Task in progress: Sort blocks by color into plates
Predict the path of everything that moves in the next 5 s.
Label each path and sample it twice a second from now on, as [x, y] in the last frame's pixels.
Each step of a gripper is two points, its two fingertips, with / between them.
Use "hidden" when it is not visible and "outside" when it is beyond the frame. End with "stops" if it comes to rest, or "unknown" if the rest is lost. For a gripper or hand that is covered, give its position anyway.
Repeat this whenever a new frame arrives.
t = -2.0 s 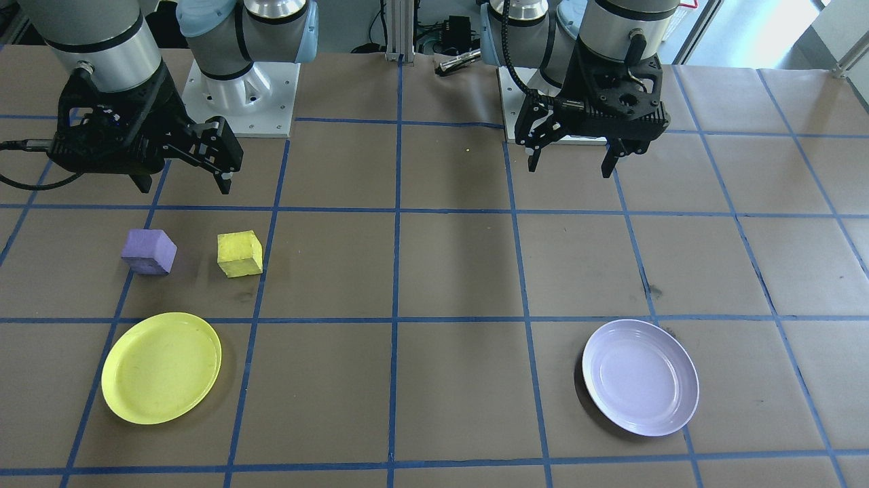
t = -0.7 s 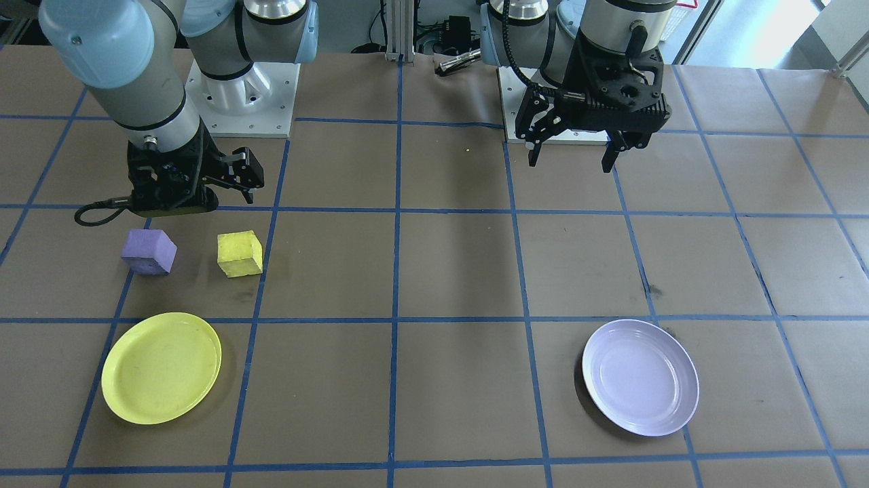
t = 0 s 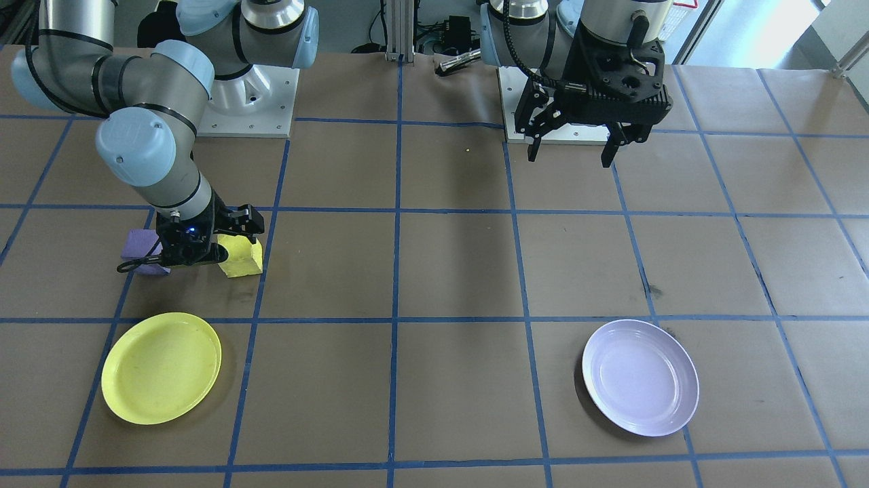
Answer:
yellow block: [240, 253] [240, 254] [205, 286] [171, 319] [150, 345] [160, 355] [167, 362] stops
purple block: [148, 251] [148, 251] [148, 251] [148, 251] [148, 251] [148, 251] [148, 251] [149, 251] [150, 252] [179, 250] [225, 247]
left gripper: [255, 247]/[212, 255] [260, 255]/[224, 265] [225, 284]/[188, 295] [190, 313]/[152, 326] [165, 334]/[126, 347] [164, 334]/[119, 347] [165, 324]/[116, 336] [170, 293]/[123, 303] [175, 262]/[129, 271] [204, 248]/[160, 257] [248, 243]/[206, 253]

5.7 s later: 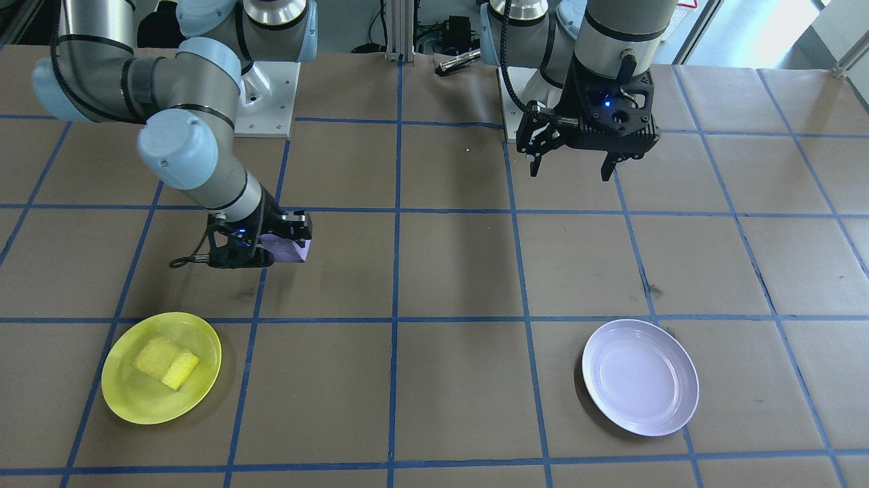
purple block: [285, 243] [358, 254] [429, 264] stops
left gripper: [306, 236]/[266, 248] [381, 243]/[339, 256] [451, 249]/[406, 262] [365, 240]/[307, 246] [283, 231]/[214, 229] [270, 212]/[198, 210] [257, 194]/[182, 191] [246, 177]/[168, 173] stops
right gripper: [534, 176]/[606, 180] [533, 176]/[605, 181] [532, 176]/[604, 182] [515, 183]/[585, 187] [498, 191]/[565, 194] [467, 217]/[526, 221] [436, 243]/[487, 248] [409, 266]/[452, 273] [409, 271]/[450, 278] [409, 275]/[447, 282] [410, 278]/[448, 285]

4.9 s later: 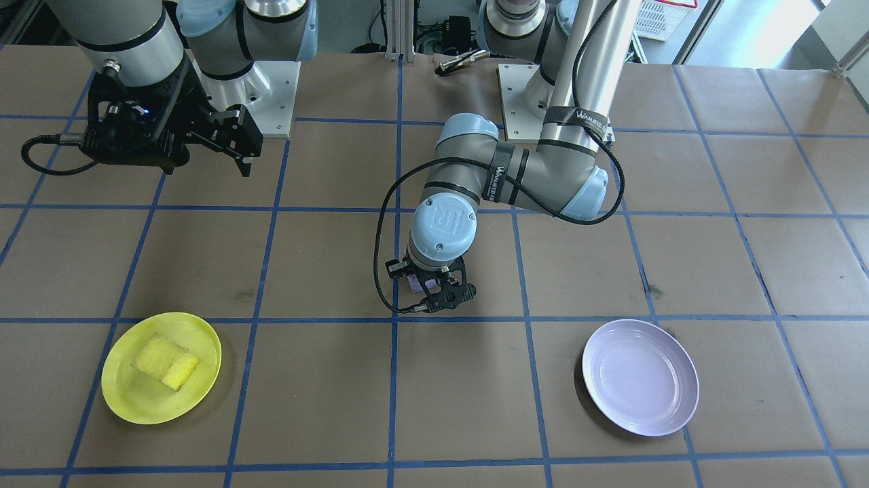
purple block: [426, 271] [440, 268] [546, 292] [625, 326] [653, 358] stops
right gripper: [409, 279]/[445, 286] [419, 273]/[461, 278] [527, 290]/[570, 299] [607, 320]/[649, 332] [635, 352]/[676, 366] [631, 343]/[676, 362] [613, 300]/[667, 317] [585, 232]/[651, 243] [566, 184]/[640, 190] [561, 168]/[636, 173] [558, 159]/[634, 163]

